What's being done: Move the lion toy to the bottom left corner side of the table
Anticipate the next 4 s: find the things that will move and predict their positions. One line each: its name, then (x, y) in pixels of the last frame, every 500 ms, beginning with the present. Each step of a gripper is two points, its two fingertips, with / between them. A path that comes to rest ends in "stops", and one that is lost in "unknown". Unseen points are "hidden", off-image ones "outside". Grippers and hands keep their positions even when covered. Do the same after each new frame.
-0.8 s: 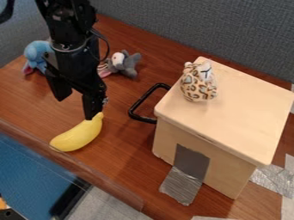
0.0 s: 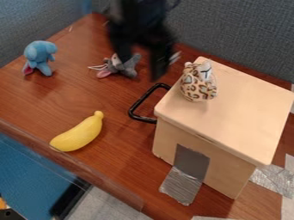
leopard-print plush toy: (199, 83) (189, 81) (180, 79) (170, 77) (124, 89) (68, 105) (35, 114) stops
black robot gripper: (124, 62)/(157, 80) (134, 66)/(164, 84) (144, 69)/(171, 87) (154, 73)/(179, 91) (111, 87)/(136, 103) (56, 103)/(80, 118) (24, 110)/(49, 124) (28, 101)/(54, 116) (30, 96)/(57, 112)

